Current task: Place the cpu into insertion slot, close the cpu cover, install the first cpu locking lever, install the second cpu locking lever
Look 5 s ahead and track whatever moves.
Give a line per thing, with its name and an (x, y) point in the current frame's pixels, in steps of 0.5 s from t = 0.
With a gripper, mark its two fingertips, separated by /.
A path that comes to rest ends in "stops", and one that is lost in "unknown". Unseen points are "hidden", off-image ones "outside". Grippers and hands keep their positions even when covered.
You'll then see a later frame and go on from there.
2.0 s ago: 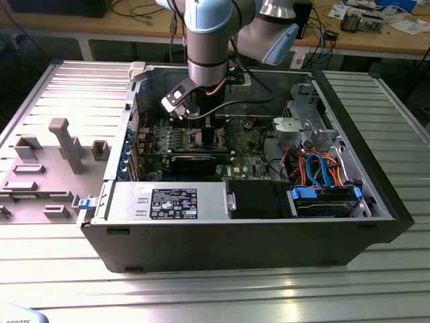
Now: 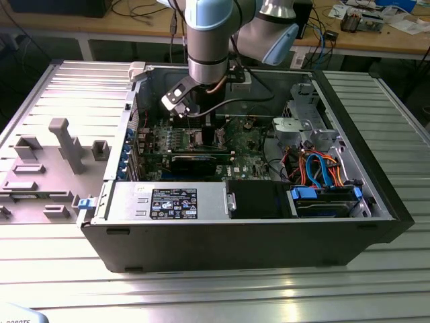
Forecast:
gripper: (207, 145)/(207, 129) (207, 145)/(207, 128) (207, 143)/(207, 127) (207, 137)/(207, 129) (207, 133)/(207, 132) (207, 133)/(207, 132) (207, 133)/(207, 132) (207, 133)/(207, 132) (207, 131)/(207, 131) (207, 127)/(207, 126) (207, 120)/(207, 120)

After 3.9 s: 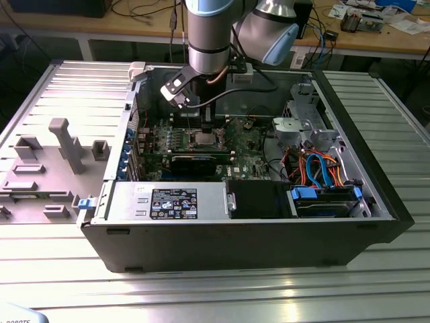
gripper: (207, 132)/(207, 132) (207, 127)/(207, 127) (207, 121)/(207, 121) (208, 119)/(208, 119) (208, 119)/(208, 119) (208, 119)/(208, 119) (209, 119)/(209, 119) (211, 119)/(211, 119) (213, 119)/(213, 119) stops

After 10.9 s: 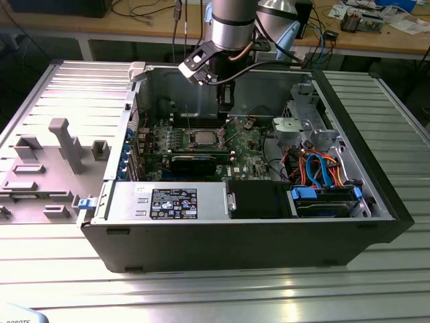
gripper: (222, 118)/(222, 118) (222, 118)/(222, 118) (223, 118)/(222, 118) (223, 118)/(223, 118) (223, 118)/(223, 118) (224, 118)/(224, 118) (224, 118)/(224, 118) (228, 118)/(228, 118) (232, 118)/(232, 118) (235, 118)/(234, 118) (238, 118)/(238, 118)

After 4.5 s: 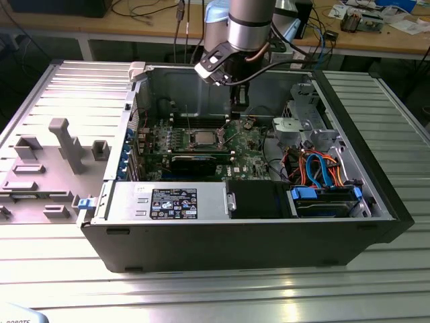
gripper: (235, 118)/(234, 118) (238, 118)/(238, 118) (241, 118)/(241, 118) (244, 118)/(244, 118) (246, 118)/(246, 118) (246, 118)/(246, 118) (246, 118)/(246, 118) (246, 118)/(246, 118) (249, 119)/(249, 119) (250, 121)/(249, 121) (249, 123)/(249, 123)

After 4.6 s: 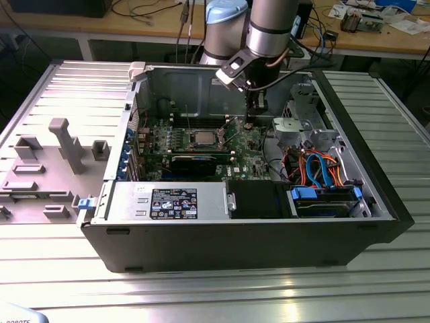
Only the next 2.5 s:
gripper: (249, 122)/(249, 121) (248, 124)/(248, 123) (245, 124)/(245, 124) (242, 124)/(242, 124) (238, 124)/(238, 124) (235, 124)/(235, 124)

